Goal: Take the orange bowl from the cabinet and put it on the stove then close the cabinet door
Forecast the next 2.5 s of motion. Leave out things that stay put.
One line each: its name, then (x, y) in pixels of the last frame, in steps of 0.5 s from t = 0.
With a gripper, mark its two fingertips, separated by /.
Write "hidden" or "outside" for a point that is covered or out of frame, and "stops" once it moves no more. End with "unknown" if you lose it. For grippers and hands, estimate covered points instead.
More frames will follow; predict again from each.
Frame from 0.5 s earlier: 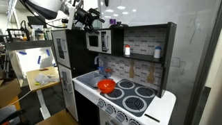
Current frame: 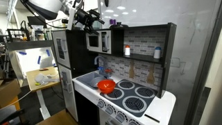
gripper: (104, 24)/(98, 34) (90, 30)/(85, 38) (73, 29)/(69, 36) (68, 39)/(65, 43) (63, 43)/(61, 44) (62, 44)/(61, 44)

